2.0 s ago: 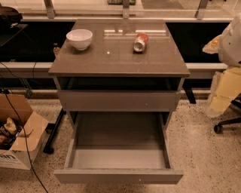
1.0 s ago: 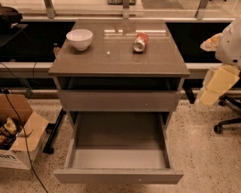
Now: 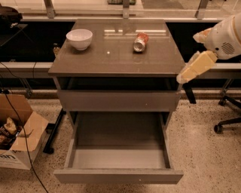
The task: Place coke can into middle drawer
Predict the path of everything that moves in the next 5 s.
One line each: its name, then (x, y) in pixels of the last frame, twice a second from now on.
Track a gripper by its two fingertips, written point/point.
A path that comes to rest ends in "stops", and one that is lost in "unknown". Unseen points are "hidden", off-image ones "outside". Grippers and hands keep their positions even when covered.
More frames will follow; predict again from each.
red coke can: (141, 42) (141, 42) (141, 42) (141, 42) (141, 42) (141, 42) (141, 42) (141, 42) (140, 42) (140, 42) (134, 39)
robot gripper: (180, 80)/(194, 37) (172, 71)/(185, 37) (163, 67)/(178, 36) (154, 64)/(171, 35) (141, 60)/(161, 32) (132, 56)/(154, 34) (128, 51)/(151, 34) (125, 46)/(148, 32) (123, 44)/(145, 32) (124, 44)/(144, 33) (130, 43)/(137, 35)

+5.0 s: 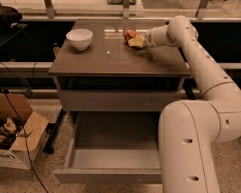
red coke can: (134, 39) (130, 37) (127, 35) (132, 43) (136, 62) (140, 87) (136, 104) (132, 106) (130, 113) (131, 126) (131, 138)
robot gripper: (130, 43)/(137, 35) (129, 40)/(134, 33) (128, 39)/(133, 31) (136, 49)/(140, 38) (142, 68)/(146, 55) (146, 92)/(150, 79) (141, 109)/(144, 96) (136, 110)/(140, 100) (134, 117)/(137, 107) (134, 129)/(137, 120) (134, 140)/(136, 132)

